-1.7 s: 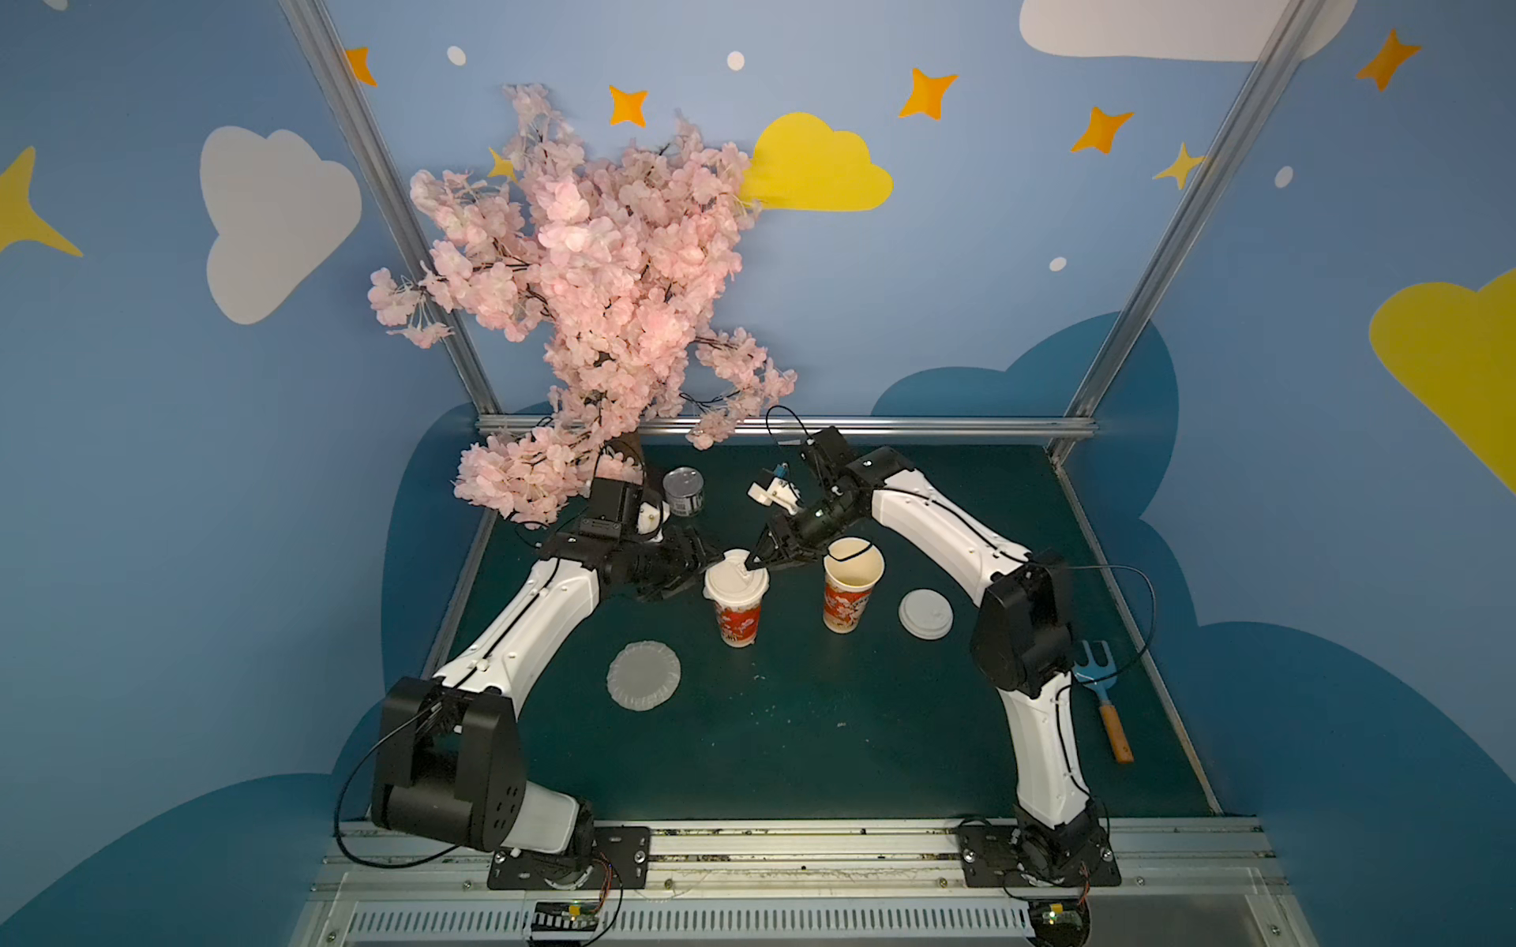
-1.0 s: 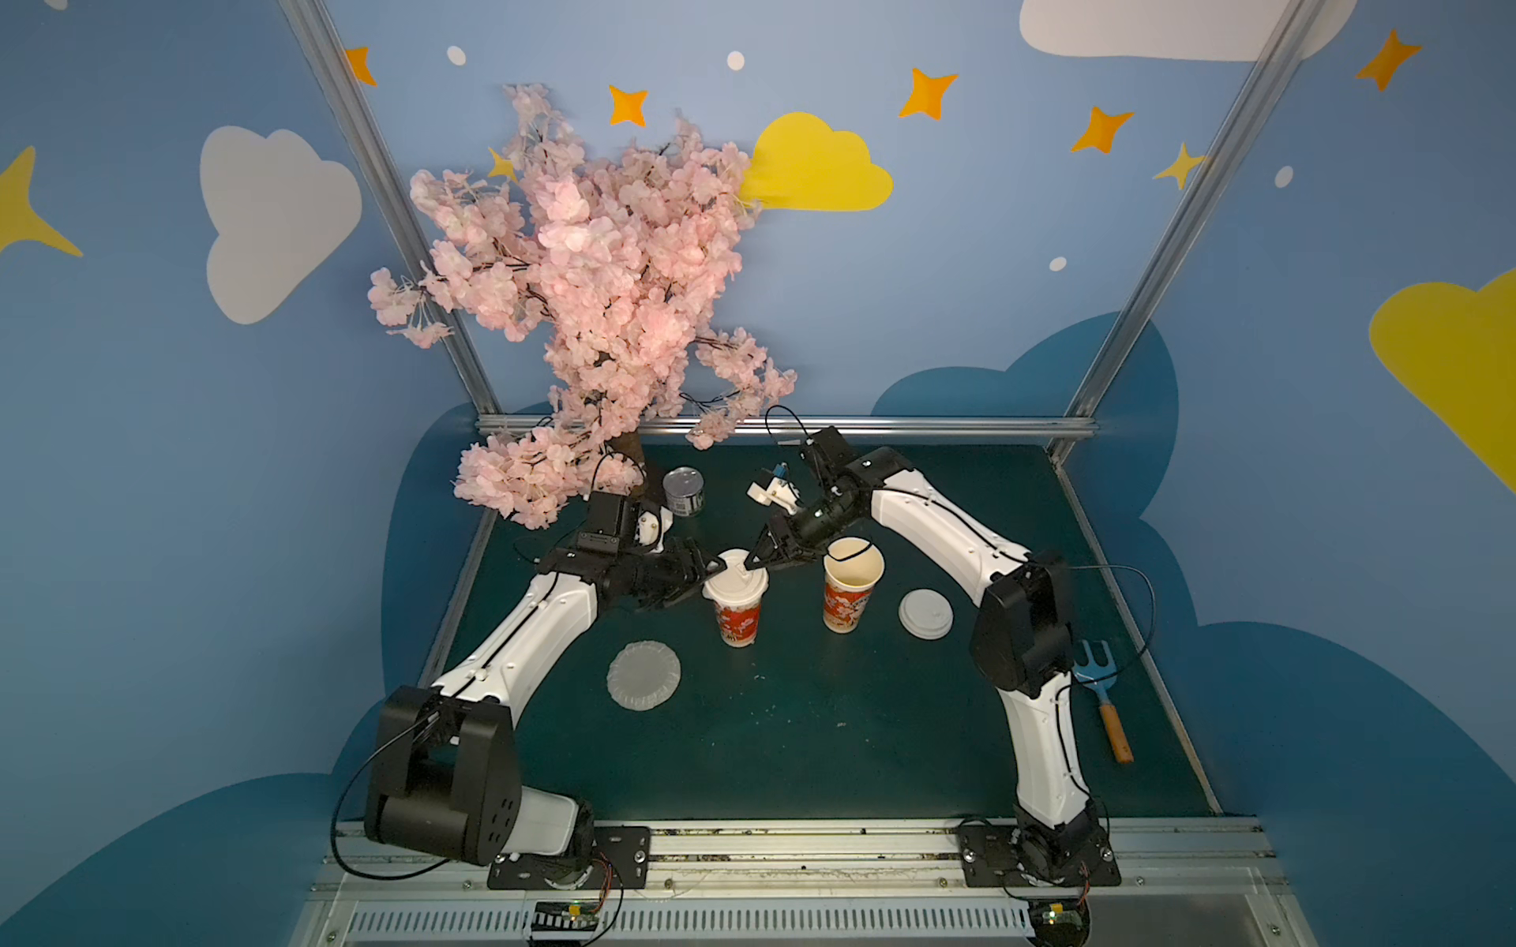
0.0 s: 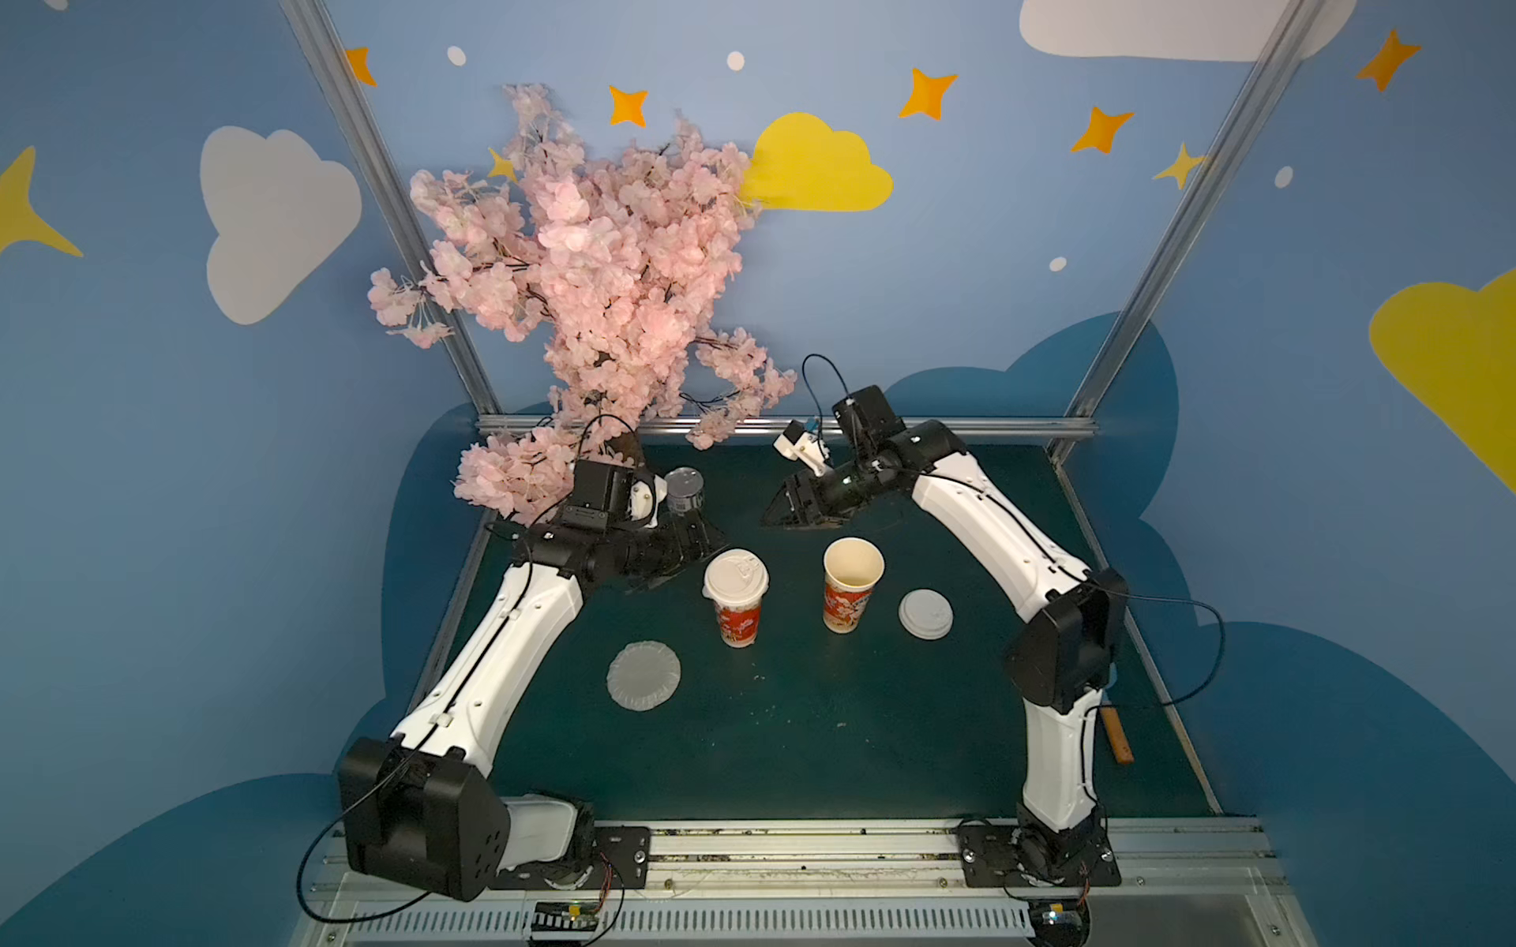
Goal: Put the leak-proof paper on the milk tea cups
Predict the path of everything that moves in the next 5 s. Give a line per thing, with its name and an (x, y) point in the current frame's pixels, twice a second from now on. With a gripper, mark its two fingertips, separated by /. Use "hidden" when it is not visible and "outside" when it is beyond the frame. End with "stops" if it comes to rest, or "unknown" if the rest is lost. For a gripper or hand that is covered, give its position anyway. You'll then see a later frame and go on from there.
translucent round leak-proof paper: (642, 675) (642, 675) (642, 675) (651, 681) (663, 689) (708, 706) (734, 706) stops
robot's left gripper: (683, 560)/(725, 539) (638, 601)/(691, 577) (593, 673)/(631, 637) (597, 653)/(629, 620) (618, 665)/(650, 634) (676, 712)/(706, 684) (691, 711)/(720, 692) (717, 699)/(720, 698) (713, 712)/(715, 711) stops
robot's right gripper: (762, 521)/(781, 523) (822, 544)/(845, 543) (801, 598)/(817, 591) (779, 672)/(795, 660) (789, 674)/(807, 663) (791, 678)/(810, 669) (791, 699)/(809, 695) (777, 709)/(794, 708) (761, 705)/(780, 707) (743, 703)/(760, 706) (735, 716)/(752, 719)

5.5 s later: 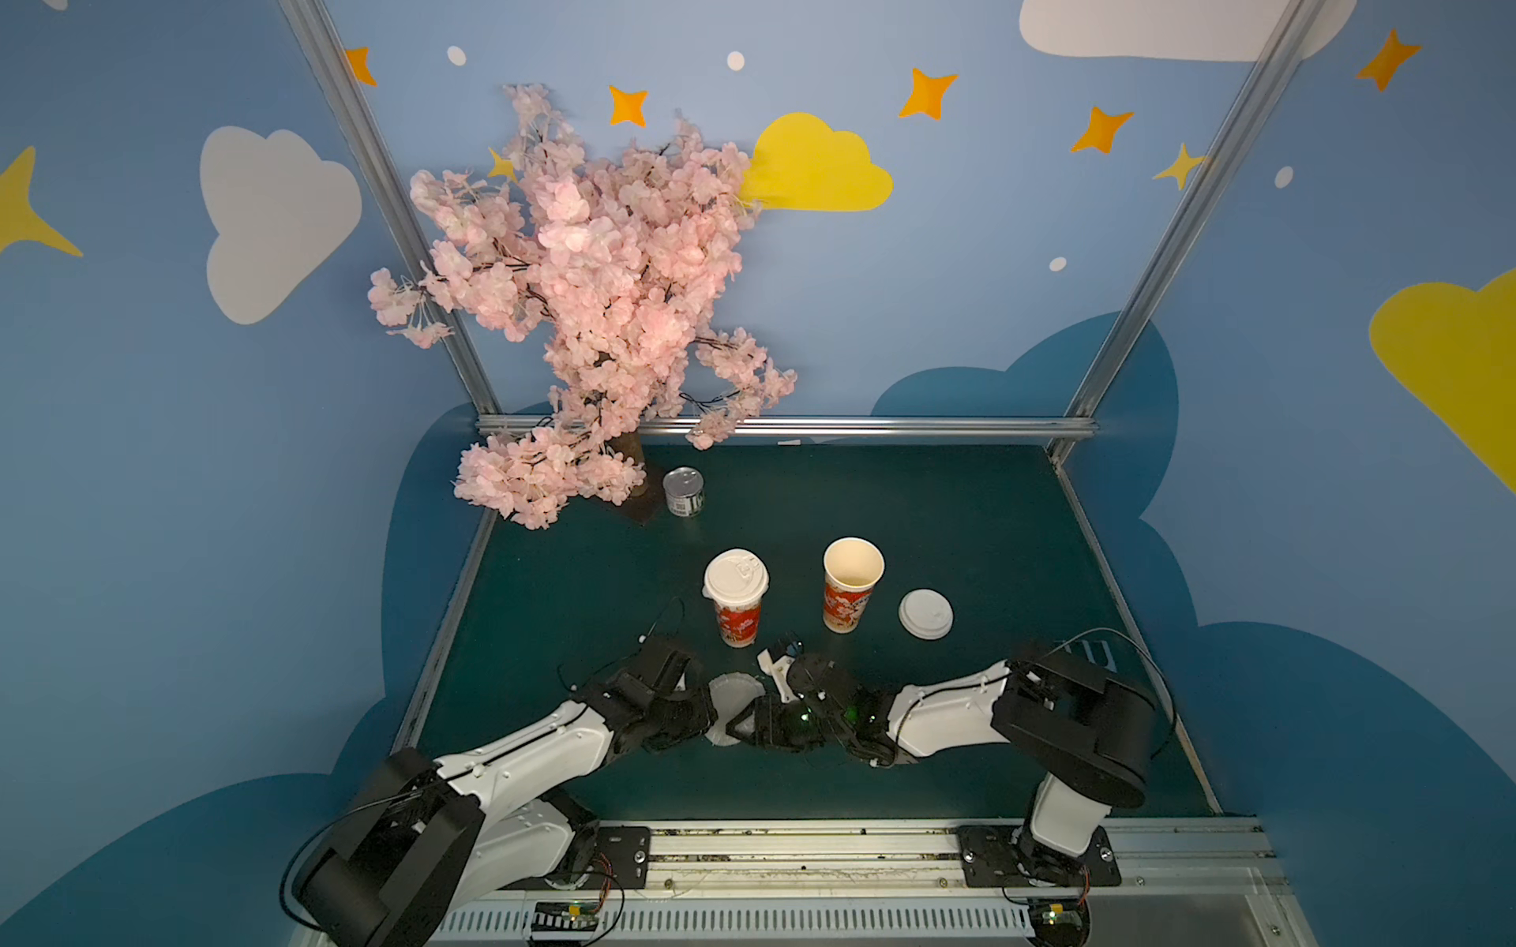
translucent round leak-proof paper: (734, 708) (732, 703) (730, 703) (730, 705) (754, 698) (811, 639) (846, 577) (850, 549) (822, 535) (838, 553) (850, 561)
robot's left gripper: (714, 715)/(715, 715) (709, 721)/(711, 720) (707, 724)/(708, 724) (707, 724)/(708, 724) (671, 685)/(693, 675) (646, 614)/(698, 595) (671, 570)/(725, 553) stops
robot's right gripper: (730, 727)/(746, 730) (742, 706)/(756, 709) (748, 702)/(755, 703) (754, 700)/(754, 700) (759, 700)/(759, 700) (835, 646)/(835, 646) (860, 554)/(860, 554) (856, 545)/(856, 545) (837, 530)/(837, 530) (857, 550)/(857, 550) (880, 558)/(880, 558)

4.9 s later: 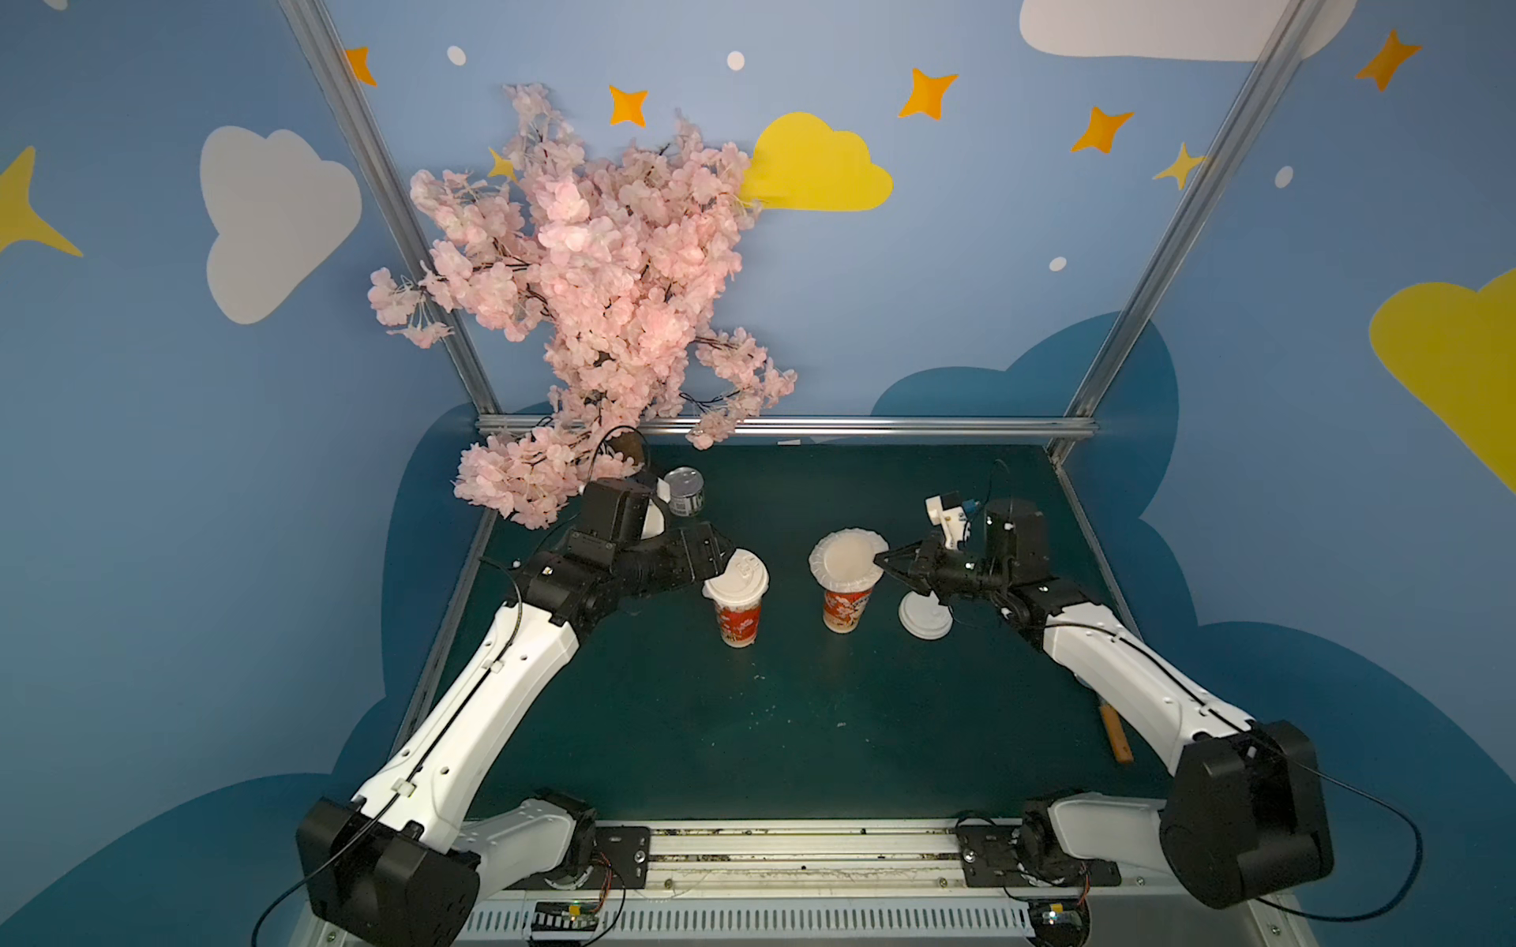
robot's left gripper: (676, 561)/(730, 545) (678, 561)/(731, 544) (679, 558)/(732, 542) (680, 558)/(733, 542) (685, 560)/(737, 544) (704, 554)/(756, 542) (733, 544)/(787, 540) stops
robot's right gripper: (877, 559)/(877, 559) (884, 563)/(884, 563) (885, 568)/(886, 570) (888, 566)/(893, 573) (890, 571)/(894, 577) (923, 572)/(934, 583) (926, 608)/(961, 626) (909, 617)/(953, 628) (906, 604)/(949, 613) stops

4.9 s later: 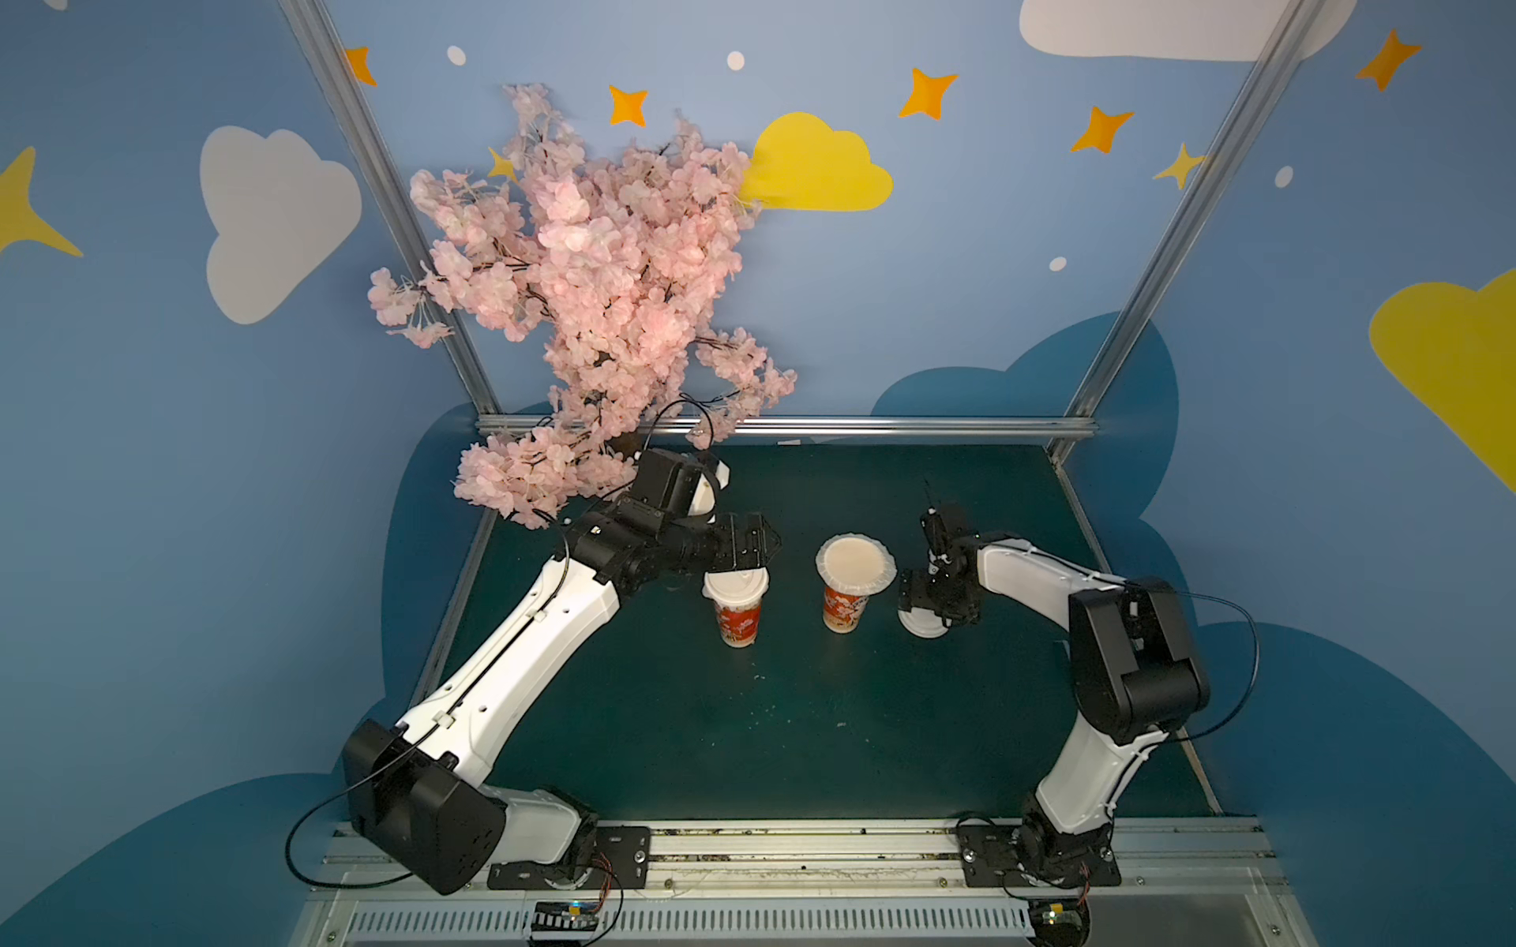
white plastic lid: (926, 613) (929, 613) (940, 599) (924, 556) (876, 547) (867, 554) (861, 559) stops
robot's right gripper: (905, 604)/(951, 612) (908, 606)/(951, 613) (920, 589)/(964, 596) (904, 549)/(950, 550) (857, 542)/(901, 537) (840, 554)/(883, 546) stops

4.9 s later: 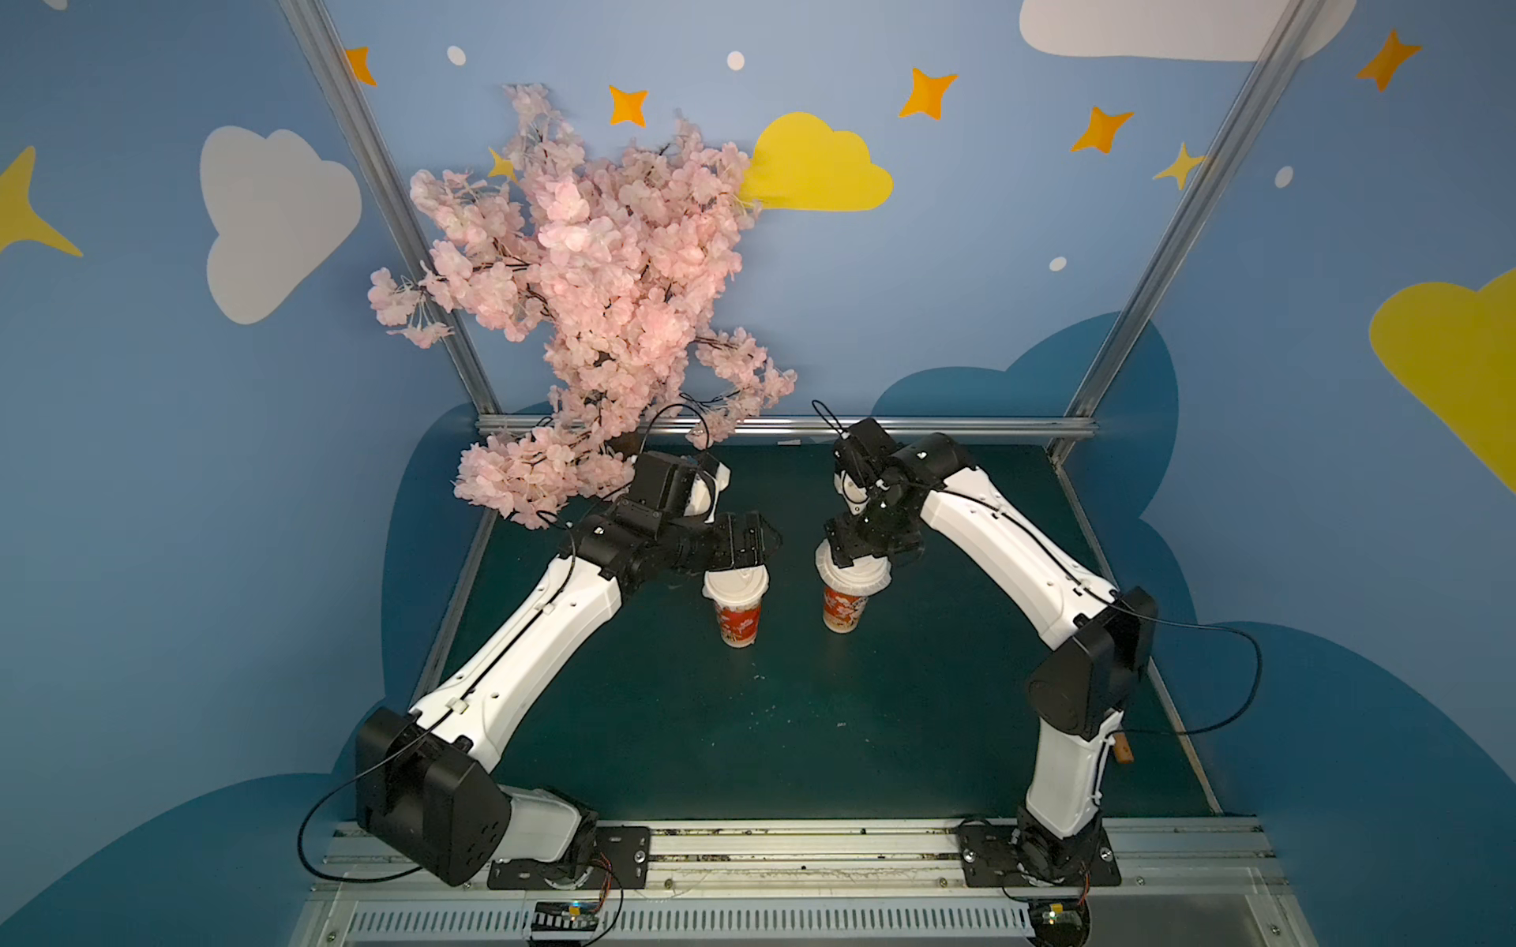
robot's left gripper: (728, 546)/(778, 538) (728, 546)/(778, 538) (727, 546)/(778, 538) (728, 546)/(778, 538) (760, 544)/(800, 535) (805, 532)/(827, 525) (819, 548)/(841, 540) (825, 549)/(847, 542) (829, 551)/(850, 546) stops
robot's right gripper: (835, 560)/(879, 548) (834, 560)/(877, 547) (832, 562)/(875, 550) (831, 564)/(874, 552) (831, 565)/(874, 553) (831, 564)/(874, 552) (832, 564)/(875, 553) (833, 565)/(876, 553) (835, 568)/(883, 557) (855, 560)/(898, 559) (869, 574)/(897, 584)

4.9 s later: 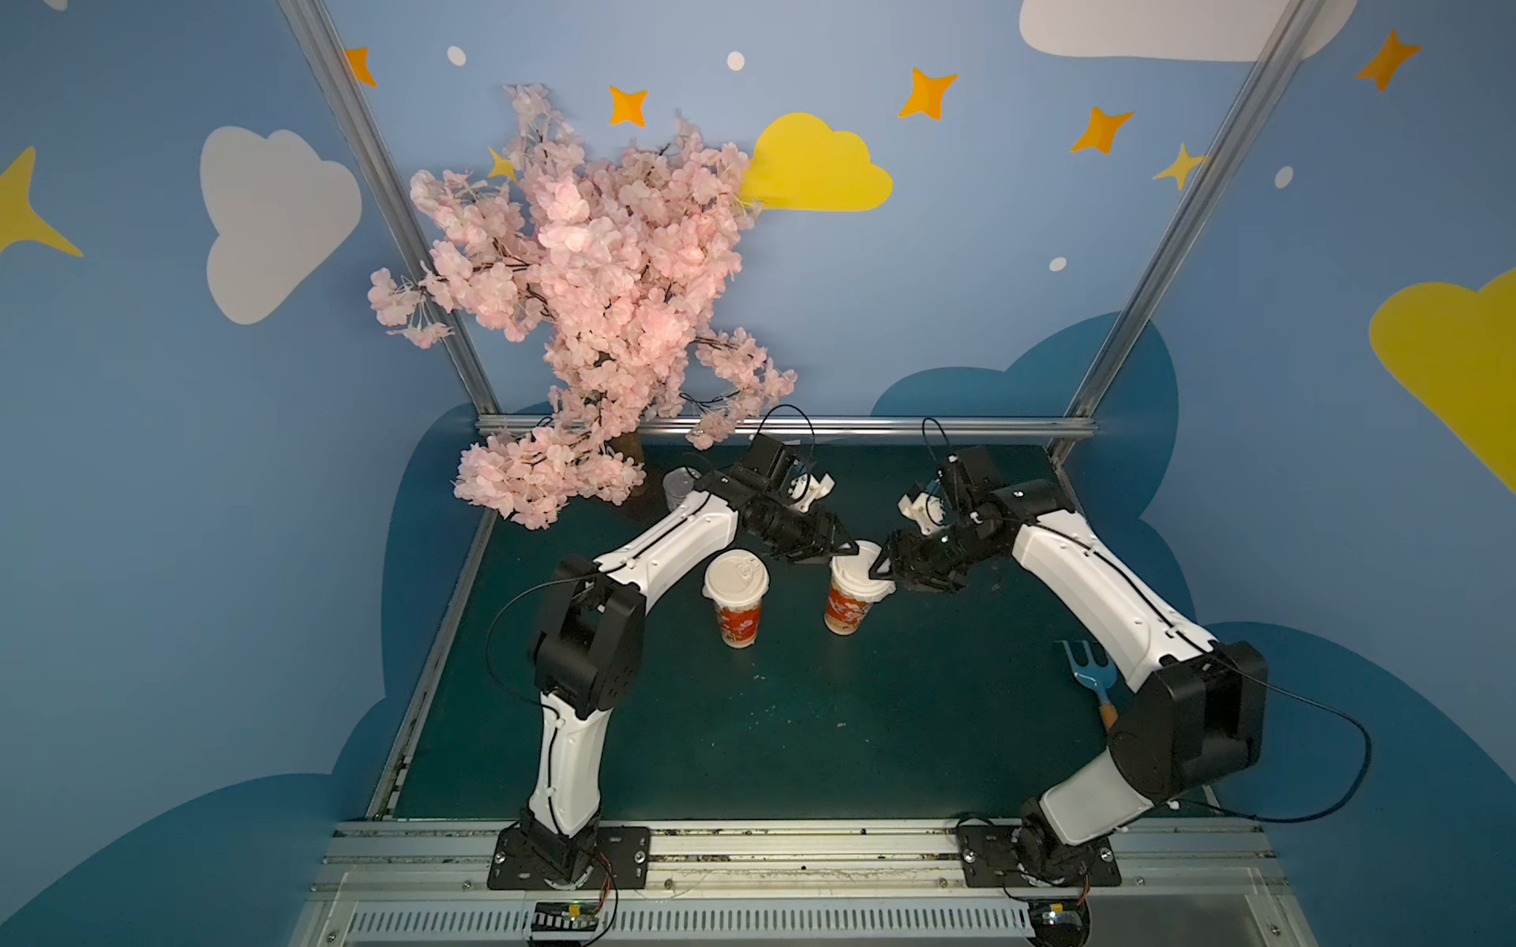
robot's right gripper: (870, 575)/(901, 583) (867, 577)/(889, 586) (866, 576)/(888, 585) (881, 570)/(902, 582) (879, 573)/(897, 585) (874, 543)/(894, 558) (860, 541)/(879, 557) (858, 550)/(875, 564) (860, 547)/(881, 563) (864, 540)/(887, 557) (872, 541)/(888, 552)

